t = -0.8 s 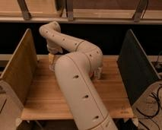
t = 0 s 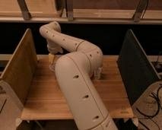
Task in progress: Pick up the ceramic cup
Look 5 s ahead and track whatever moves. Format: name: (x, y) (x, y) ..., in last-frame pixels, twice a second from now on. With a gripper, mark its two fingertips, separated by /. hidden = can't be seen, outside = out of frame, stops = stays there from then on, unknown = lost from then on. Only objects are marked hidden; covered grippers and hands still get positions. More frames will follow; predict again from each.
robot's right gripper: (52, 65)/(60, 55) (52, 65)/(60, 55) (52, 65)/(60, 55) (52, 65)/(60, 55) (52, 65)/(60, 55) (52, 65)/(60, 54) (57, 64)/(65, 54) (54, 68)/(62, 58) (54, 70)/(62, 61) (55, 72)/(60, 66) (57, 67)/(57, 67)

